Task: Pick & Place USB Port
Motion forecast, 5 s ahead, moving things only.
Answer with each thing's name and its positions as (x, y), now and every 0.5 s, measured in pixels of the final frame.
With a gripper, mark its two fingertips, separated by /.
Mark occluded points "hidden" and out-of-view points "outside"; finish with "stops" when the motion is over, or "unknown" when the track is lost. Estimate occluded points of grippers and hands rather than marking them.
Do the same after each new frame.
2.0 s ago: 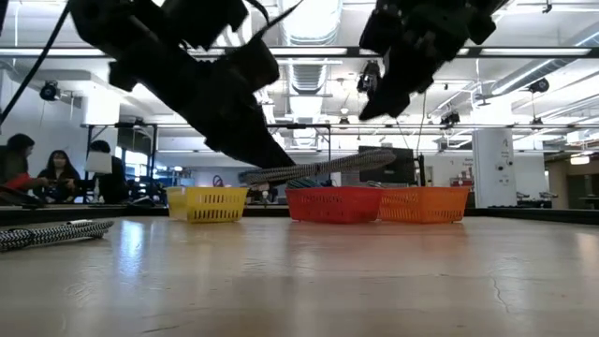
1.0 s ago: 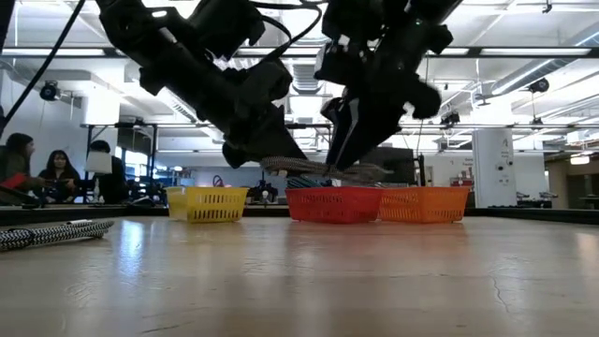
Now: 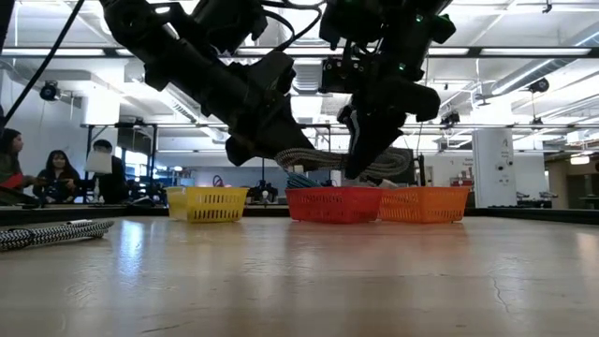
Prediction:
grey braided USB cable: (344, 162) (379, 133) (398, 140) (406, 162) (414, 176) (419, 185) (419, 185) (419, 187) (419, 191) stops
robot's left gripper: (310, 163)/(314, 158) (308, 163)/(314, 158) (307, 165)/(313, 159) (307, 165)/(313, 160) (307, 165)/(313, 160) (307, 165)/(313, 159) (321, 146)/(324, 135) (317, 150)/(321, 141) (314, 154)/(318, 145) (298, 145)/(302, 135) (145, 178)/(150, 172)
robot's right gripper: (350, 177)/(349, 177) (397, 167)/(397, 167) (404, 146)/(405, 146) (413, 186)/(413, 185) (420, 193)/(421, 193) (415, 191)/(418, 190) (409, 182)/(411, 182) (405, 177)/(405, 177) (412, 188)/(413, 188) (396, 159)/(400, 160) (380, 133)/(382, 136)

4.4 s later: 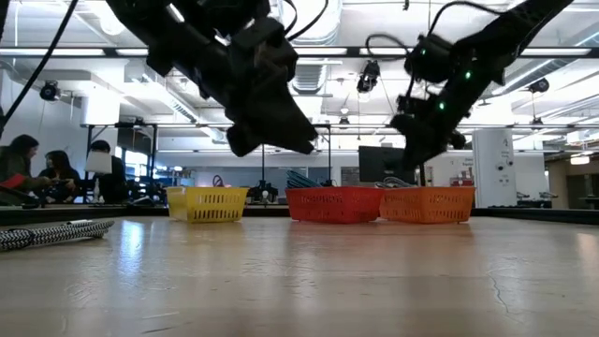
black-and-white braided USB cable: (47, 235) (47, 235) (47, 235) (47, 235) (134, 202) (264, 94) (295, 70) (290, 77) (284, 73) (286, 84) (307, 97)
robot's left gripper: (309, 149)/(313, 139) (182, 168)/(188, 160) (55, 204)/(63, 199) (58, 239)/(68, 235) (152, 203)/(153, 203) (298, 51)/(298, 51) (309, 40)/(309, 40) (307, 49)/(307, 49) (307, 48)/(307, 48) (305, 52)/(306, 52) (303, 62)/(303, 61)
robot's right gripper: (401, 171)/(405, 171) (384, 136)/(386, 139) (372, 123)/(374, 127) (372, 124)/(374, 127) (372, 124)/(374, 127) (356, 97)/(353, 102) (313, 89)/(310, 96) (292, 79)/(288, 86) (290, 56)/(285, 66) (289, 79)/(288, 81) (306, 93)/(306, 93)

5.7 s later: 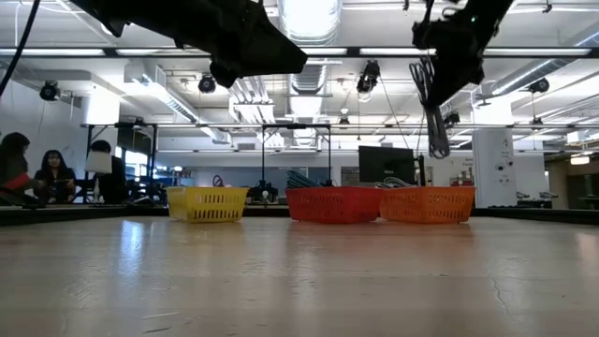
black-and-white braided USB cable: (430, 107) (426, 159) (414, 178) (411, 189) stops
robot's left gripper: (299, 69)/(304, 62) (299, 69)/(304, 62) (298, 71)/(303, 64) (294, 81)/(299, 74) (294, 81)/(299, 75) (253, 56)/(256, 52) (207, 65)/(208, 62) (183, 73)/(183, 70) (176, 82)/(176, 79) (174, 87)/(175, 84) (174, 94)/(175, 91)
robot's right gripper: (429, 108)/(429, 108) (428, 163)/(428, 163) (409, 181)/(409, 181) (412, 186)/(413, 185) (411, 167)/(412, 167) (410, 93)/(407, 97) (435, 52)/(431, 56) (455, 66)/(451, 69) (470, 60)/(467, 63) (462, 77)/(461, 80) (456, 103)/(455, 105)

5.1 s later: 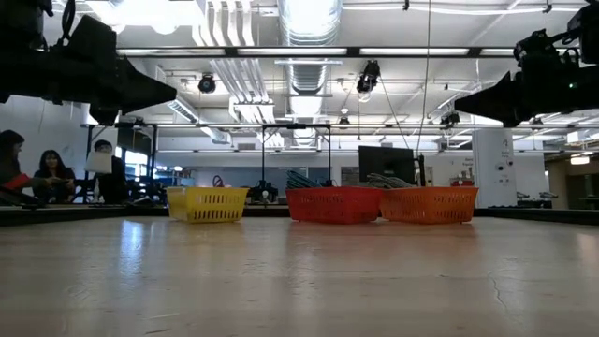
robot's left gripper: (174, 96)/(175, 94) (171, 116)/(173, 114) (171, 116)/(173, 114) (172, 116)/(173, 114) (171, 113)/(172, 111) (164, 90)/(165, 87) (135, 61)/(129, 58) (133, 81)/(127, 79) stops

